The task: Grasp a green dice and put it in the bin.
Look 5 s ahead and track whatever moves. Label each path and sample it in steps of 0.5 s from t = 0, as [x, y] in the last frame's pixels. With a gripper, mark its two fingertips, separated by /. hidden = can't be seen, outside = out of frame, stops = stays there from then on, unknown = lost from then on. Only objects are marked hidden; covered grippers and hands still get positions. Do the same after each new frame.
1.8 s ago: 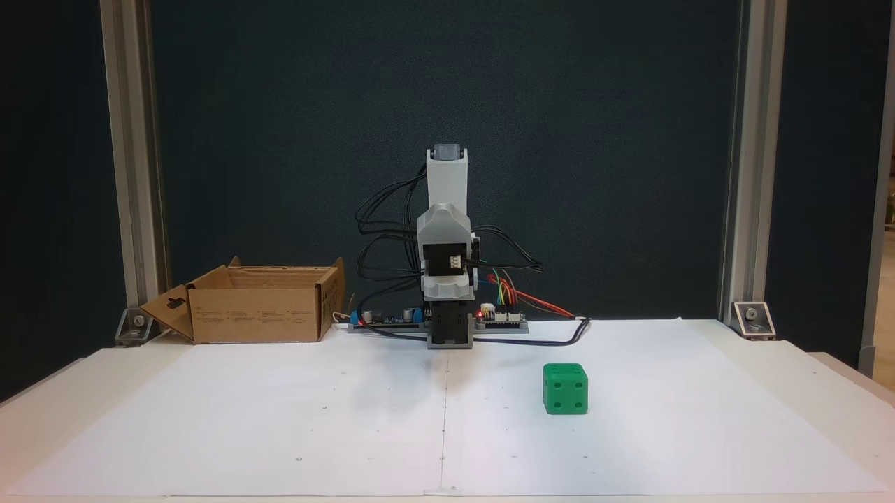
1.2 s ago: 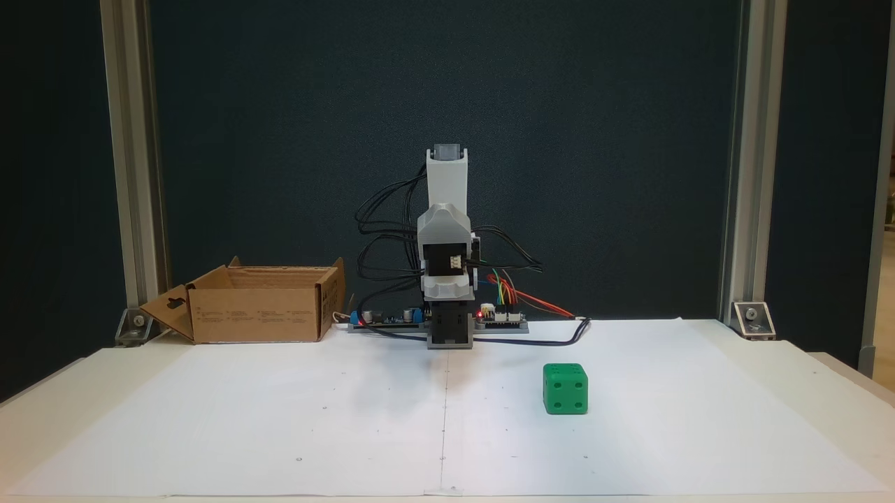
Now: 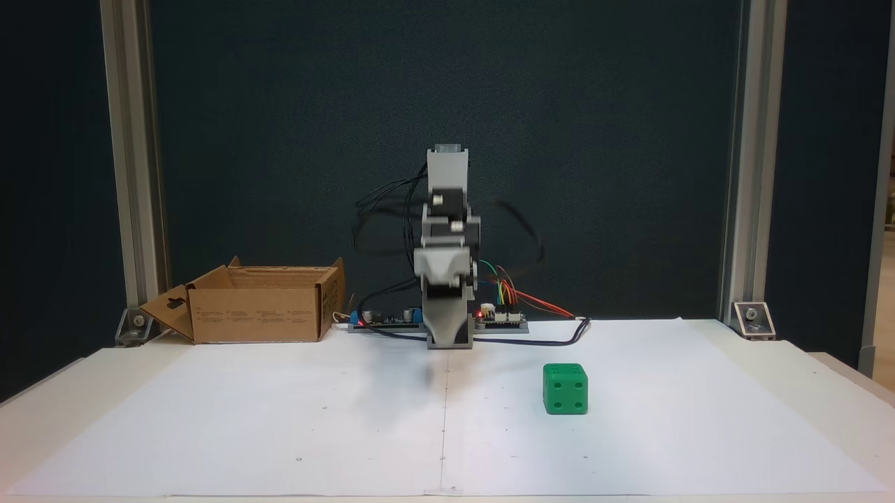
gripper: [443, 284]/[449, 329] [457, 283]/[464, 301] [485, 271]/[490, 265] [539, 285]/[539, 278] [558, 307]/[557, 296] [564, 321]/[563, 308] [569, 330]/[567, 315] [569, 342]/[567, 324] [575, 369]/[572, 351] [566, 382]/[564, 362] [556, 389]/[555, 366]

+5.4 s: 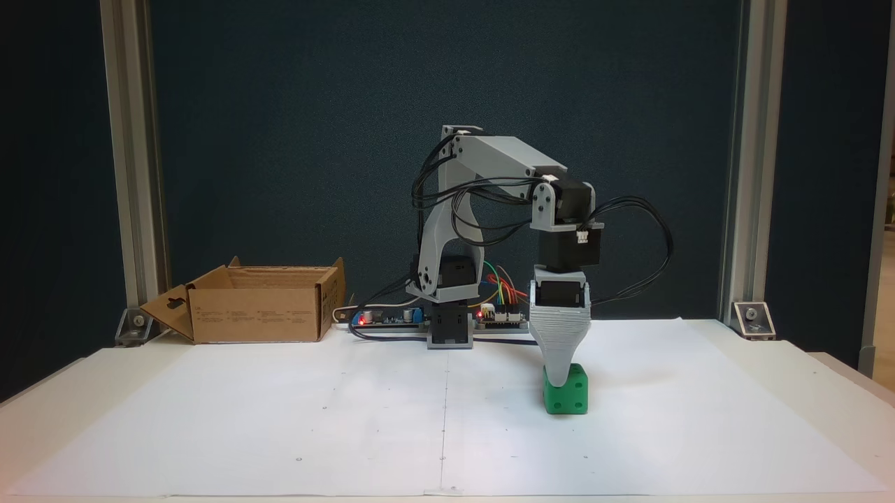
green dice: [565, 388] [565, 388] [565, 388] [565, 388] [565, 388] [564, 387] [558, 352] [543, 269] [462, 239] [321, 228] [264, 235]
gripper: [561, 396]/[561, 375] [565, 405]/[564, 383] [570, 417]/[568, 394] [569, 421]/[567, 398] [566, 425]/[565, 401] [565, 424]/[565, 404] [564, 419]/[564, 407] [547, 291]/[549, 288] [468, 268]/[482, 267] [264, 251]/[292, 256] [247, 235]/[270, 241]

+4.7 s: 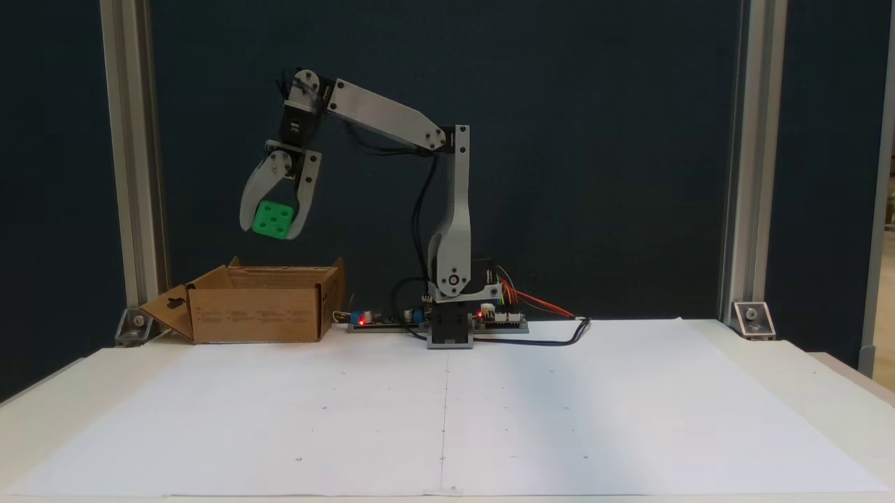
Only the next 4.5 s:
green dice: [273, 219] [259, 245] hidden hidden hidden hidden hidden hidden hidden hidden
gripper: [243, 232]/[269, 239] [235, 254]/[257, 259] [234, 259]/[255, 265] [228, 259]/[263, 267] [178, 183]/[233, 216] [396, 233]/[417, 267] [403, 244]/[420, 293] [434, 245]/[444, 301] [439, 165]/[448, 227] [441, 209]/[449, 268]

